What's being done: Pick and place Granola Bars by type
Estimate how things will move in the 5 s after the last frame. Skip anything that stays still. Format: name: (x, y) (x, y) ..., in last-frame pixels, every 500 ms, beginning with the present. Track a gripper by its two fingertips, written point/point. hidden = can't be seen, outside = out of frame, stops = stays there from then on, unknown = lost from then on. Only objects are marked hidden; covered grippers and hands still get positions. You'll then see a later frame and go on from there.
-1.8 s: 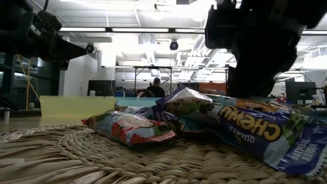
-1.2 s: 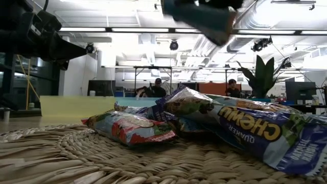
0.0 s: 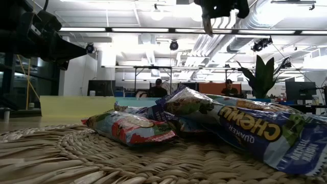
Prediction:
light blue and orange granola bar: (207, 25) (218, 53) hidden hidden hidden hidden hidden hidden hidden hidden hidden
robot's right gripper: (201, 17)/(205, 18) (211, 52)/(216, 52) (222, 79)/(226, 80) (224, 99)/(228, 100) (221, 105)/(225, 105) (219, 108)/(224, 108) (210, 96)/(215, 97) (182, 39)/(186, 45) outside outside outside

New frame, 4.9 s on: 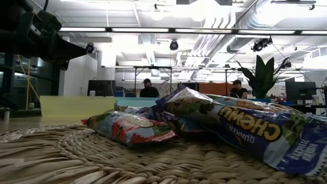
orange Chewy granola bar: (254, 109) (254, 109) (254, 109) (254, 109) (254, 109) (255, 109) (260, 110) (265, 111) (267, 110) stops
purple Chewy oatmeal raisin bar: (246, 128) (246, 128) (246, 128) (246, 128) (246, 128) (247, 128) (250, 128) (254, 128) (256, 128) stops
robot's right gripper: outside outside outside/(224, 7) (208, 56)/(224, 59) (247, 96)/(260, 91) (220, 95)/(243, 91) (221, 120)/(244, 112) (228, 120)/(247, 111) (234, 118)/(245, 113) (227, 76)/(235, 76) (242, 93)/(252, 92)

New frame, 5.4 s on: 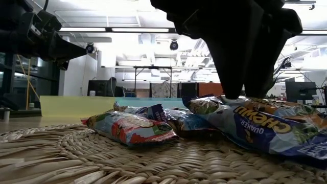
orange Chewy granola bar: (269, 109) (270, 110) (271, 116) (270, 115) (267, 112) (255, 74) (219, 26) hidden hidden hidden (205, 1)
robot's right gripper: (235, 100)/(252, 99) (228, 100)/(245, 98) (242, 121)/(258, 117) (235, 120)/(251, 118) (239, 119)/(247, 118) (239, 89)/(243, 89) (205, 33)/(208, 35) outside outside outside outside

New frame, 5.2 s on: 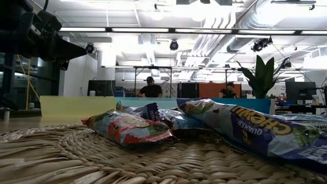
orange Chewy granola bar: (205, 1) (215, 41) (215, 74) (224, 91) (228, 97) hidden hidden hidden hidden hidden hidden
robot's right gripper: outside (214, 45)/(214, 45) (210, 76)/(211, 76) (222, 96)/(223, 95) (222, 96)/(224, 95) (219, 96)/(221, 95) (208, 77)/(210, 77) (204, 21)/(206, 25) outside outside outside

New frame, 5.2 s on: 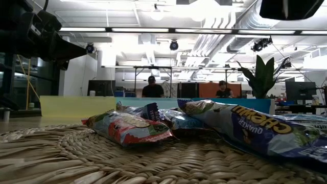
blue and white granola bar: (299, 124) (299, 124) (299, 124) (299, 124) (299, 124) (299, 124) (298, 125) (298, 125) (286, 103) (238, 38) hidden
robot's right gripper: outside/(301, 13) (322, 46)/(294, 72) (293, 100)/(279, 106) (277, 96)/(266, 104) (283, 127)/(268, 128) (292, 164)/(275, 154) (277, 159)/(267, 151) (278, 159)/(271, 153) (263, 126)/(260, 126) (216, 25)/(217, 39) outside

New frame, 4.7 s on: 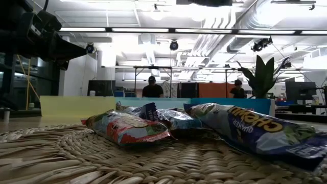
blue and white granola bar: (209, 1) hidden hidden hidden hidden (203, 28) (225, 66) (241, 94) (241, 99) (239, 99) hidden
robot's right gripper: outside outside outside outside outside (200, 25)/(204, 26) (218, 67)/(221, 68) (234, 99)/(238, 100) (228, 97)/(232, 98) (226, 98)/(230, 99) (224, 98)/(231, 99)

